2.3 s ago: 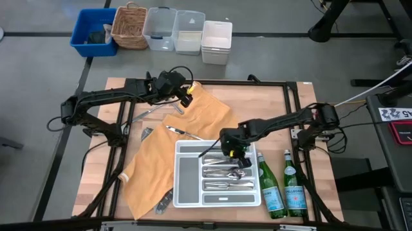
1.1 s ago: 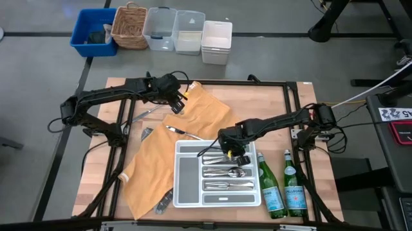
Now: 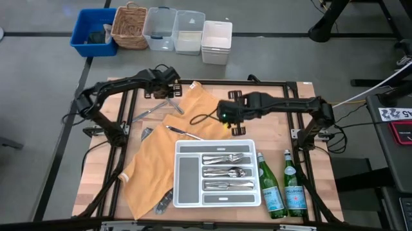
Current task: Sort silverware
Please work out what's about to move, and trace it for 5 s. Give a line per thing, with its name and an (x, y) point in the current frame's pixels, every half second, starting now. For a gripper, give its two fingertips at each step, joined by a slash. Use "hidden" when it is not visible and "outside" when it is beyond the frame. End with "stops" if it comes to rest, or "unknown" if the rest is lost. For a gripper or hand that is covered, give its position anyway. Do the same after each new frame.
robot's left gripper: (165, 95)/(170, 95) (172, 106)/(176, 105) (174, 104)/(177, 103) (173, 104)/(177, 103) (173, 104)/(177, 102) (173, 106)/(177, 104) (173, 106)/(174, 106) (175, 106)/(175, 105) (176, 103)/(176, 103) (174, 101)/(175, 101) (174, 100)/(177, 100)
robot's right gripper: (231, 115)/(230, 112) (234, 104)/(234, 101) (236, 100)/(236, 97) (234, 100)/(234, 97) stops

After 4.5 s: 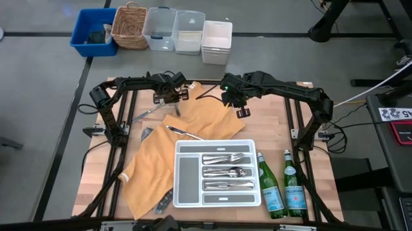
robot's right gripper: (234, 102)/(233, 98) (233, 102)/(233, 99) (233, 102)/(233, 99) (233, 102)/(233, 99) (238, 103)/(237, 99) (246, 107)/(246, 105) (245, 115)/(245, 113) stops

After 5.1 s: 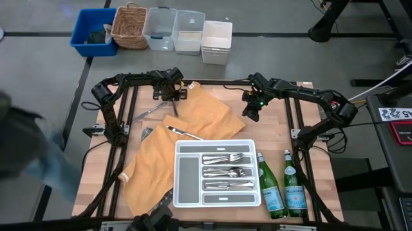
robot's left gripper: (173, 100)/(177, 100) (172, 100)/(175, 100) (170, 102)/(173, 102) (172, 101)/(175, 100) (173, 100)/(176, 99) (171, 101)/(174, 100) (164, 106)/(168, 105) (165, 104)/(167, 104) (170, 101)/(172, 100) stops
robot's right gripper: (242, 115)/(243, 113) (243, 115)/(243, 113) (242, 115)/(243, 113) (242, 115)/(243, 113) (241, 113)/(241, 111) (239, 116)/(238, 114) (240, 114)/(240, 111) (242, 114)/(241, 111) (246, 108)/(245, 106) (246, 108)/(245, 106) (252, 113)/(251, 111)

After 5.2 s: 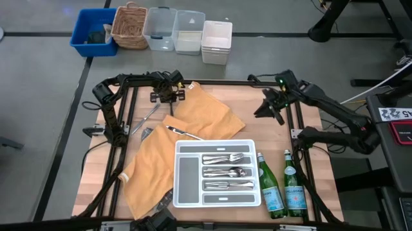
silver utensil: (171, 103) (171, 103) (173, 103) (178, 103) stops
robot's left gripper: (170, 102)/(172, 102) (171, 105)/(172, 105) (173, 104)/(174, 104) (178, 98)/(178, 98) (176, 100)/(179, 102) (182, 105)/(186, 107) (196, 115)/(199, 117) (208, 110)/(211, 113) (213, 112)/(215, 115) (190, 102)/(193, 104) (177, 100)/(180, 103)

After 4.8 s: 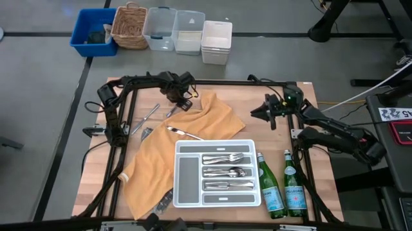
robot's right gripper: (251, 114)/(251, 112) (254, 113)/(254, 111) (259, 110)/(259, 108) stops

